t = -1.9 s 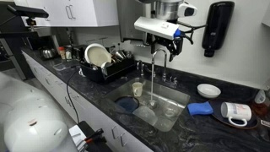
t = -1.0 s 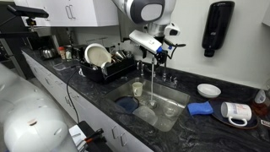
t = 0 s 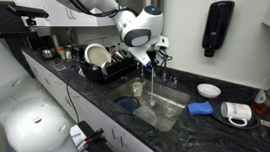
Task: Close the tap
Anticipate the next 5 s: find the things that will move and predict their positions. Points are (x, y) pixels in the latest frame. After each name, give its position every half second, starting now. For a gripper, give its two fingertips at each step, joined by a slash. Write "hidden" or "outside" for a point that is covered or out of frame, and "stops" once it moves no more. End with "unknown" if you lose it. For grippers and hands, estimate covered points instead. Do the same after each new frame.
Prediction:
gripper: (151, 67)/(148, 65) (149, 66)/(148, 66) (150, 67)/(150, 66) (161, 68)/(161, 68) (165, 73)/(165, 73) (170, 77)/(170, 77) (177, 79)/(177, 79) (187, 82)/(187, 82) (194, 82)/(194, 82) (187, 81)/(187, 81) (174, 79)/(174, 79)

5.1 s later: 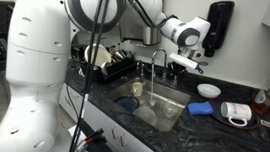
gripper: (172, 79)/(172, 79) (165, 76)/(165, 76) (164, 75)/(164, 75) (170, 76)/(170, 76) (176, 78)/(175, 78) (181, 78)/(181, 78) (181, 79)/(181, 79) (178, 78)/(178, 78) stops

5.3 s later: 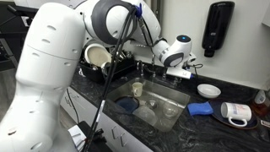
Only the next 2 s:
gripper: (179, 78)/(178, 78) (182, 78)/(182, 78) (184, 77)/(184, 77) stops

